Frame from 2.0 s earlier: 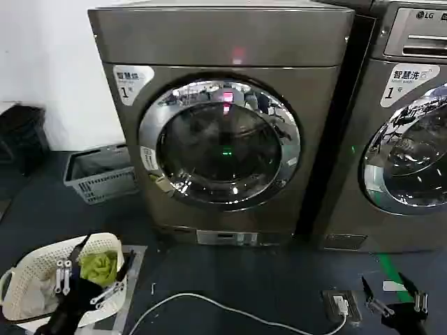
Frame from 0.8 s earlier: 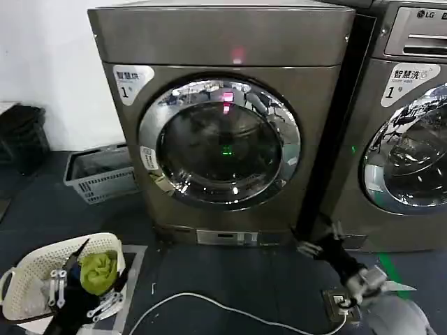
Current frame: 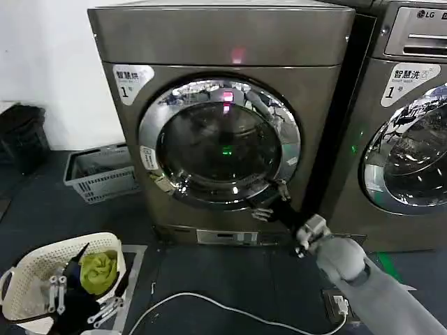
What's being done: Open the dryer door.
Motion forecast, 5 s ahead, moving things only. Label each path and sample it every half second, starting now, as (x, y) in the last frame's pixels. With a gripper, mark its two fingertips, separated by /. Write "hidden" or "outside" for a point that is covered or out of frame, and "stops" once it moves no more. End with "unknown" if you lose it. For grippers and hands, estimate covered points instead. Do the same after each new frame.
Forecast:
round chrome-rimmed glass dryer door: (220, 144) (220, 144) (220, 144) (220, 144) (220, 144) (220, 144) (217, 147) (214, 150) (212, 159) (213, 175) (228, 195)
left gripper: (89, 243)/(131, 264) (89, 243)/(132, 264) (89, 244)/(132, 265) (89, 245)/(132, 266) (89, 245)/(132, 266) (89, 247)/(131, 268) (78, 246)/(122, 266) (65, 244)/(110, 264) (10, 272)/(68, 248) (0, 248)/(24, 256) (58, 198)/(96, 218)
right gripper: (244, 200)/(265, 178) (220, 191)/(242, 172) (198, 186)/(219, 166) (177, 180)/(199, 161) (160, 174)/(183, 157) (147, 170)/(168, 153) (139, 180)/(159, 159) (133, 194)/(151, 167) (135, 221)/(152, 186) (154, 260)/(156, 214) (195, 288)/(187, 237)

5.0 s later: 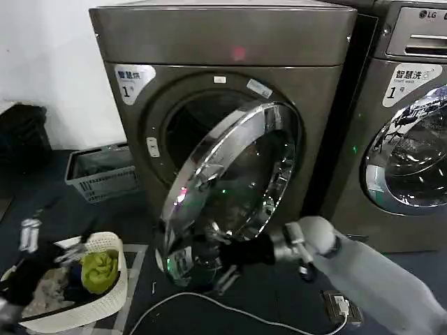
round chrome-rimmed glass dryer door: (228, 195) (233, 199) (241, 204) (250, 210) (312, 222) (356, 213) (374, 201) (379, 196) stops
left gripper: (58, 198)/(96, 218) (123, 191)/(157, 224) (175, 190)/(206, 231) (210, 193)/(234, 237) (258, 197)/(279, 233) (333, 208)/(349, 246) (393, 216)/(403, 257) (380, 208)/(394, 244) (396, 201)/(414, 244) (295, 224)/(300, 256) (181, 249)/(171, 268)
right gripper: (195, 288)/(187, 237) (261, 289)/(264, 241) (358, 283)/(373, 243) outside outside outside outside outside outside outside outside

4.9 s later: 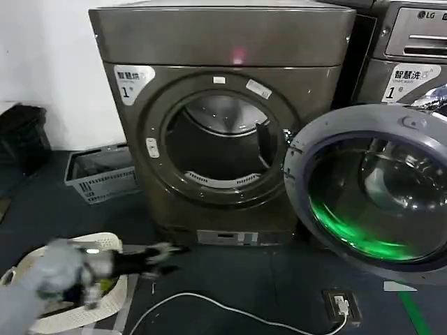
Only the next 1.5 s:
left gripper: (190, 248)/(180, 268) (143, 253)/(133, 270) (110, 257)/(100, 273) (103, 260)/(92, 276)

